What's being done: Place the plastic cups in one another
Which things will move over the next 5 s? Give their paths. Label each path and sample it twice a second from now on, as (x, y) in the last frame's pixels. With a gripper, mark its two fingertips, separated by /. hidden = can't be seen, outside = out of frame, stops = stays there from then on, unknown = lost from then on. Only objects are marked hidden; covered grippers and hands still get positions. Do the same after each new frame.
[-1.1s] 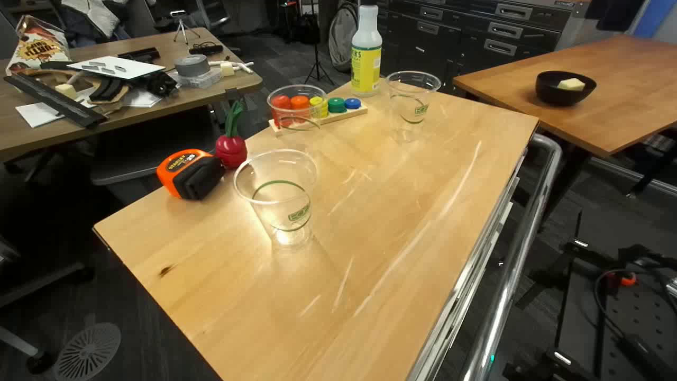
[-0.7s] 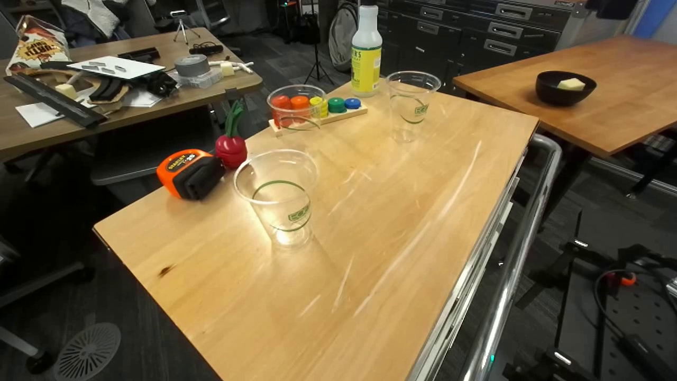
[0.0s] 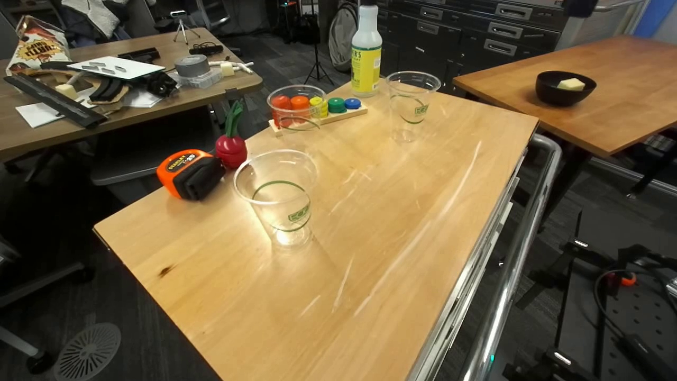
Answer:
clear plastic cup with green logo: (410, 106) (410, 106) (410, 106) (410, 106) (410, 106) (409, 105) (385, 74) (349, 40) (303, 37) (297, 79) (303, 107)
gripper: (570, 9)/(575, 19) (483, 25)/(468, 36) (450, 60)/(430, 75) (445, 66)/(424, 80) (432, 88)/(416, 98) (424, 98)/(421, 100) (414, 86)/(412, 86) (368, 18)/(367, 18) (321, 27)/(319, 27) (316, 69)/(314, 70) (321, 81)/(309, 84)

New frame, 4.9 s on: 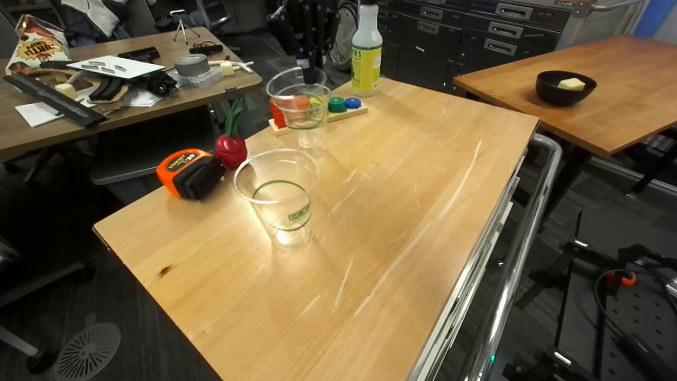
clear plastic cup with green logo: (303, 106) (304, 110) (306, 114) (307, 115) (308, 115) (291, 92) (268, 60) (245, 44) (268, 93) (278, 142) (287, 186)
clear plastic cup with green logo: (305, 121) (306, 120) (306, 120) (307, 120) (308, 120) (291, 97) (269, 67) (247, 54) (269, 101) (279, 148) (287, 190)
gripper: (320, 84)/(313, 86) (320, 60)/(292, 67) (327, 62)/(293, 72) (332, 88)/(302, 100) (330, 101)/(319, 106) (326, 100)/(324, 101) (315, 55)/(312, 56) (275, 11)/(272, 11) (297, 69)/(295, 70) (300, 107)/(298, 108) (307, 118)/(299, 125)

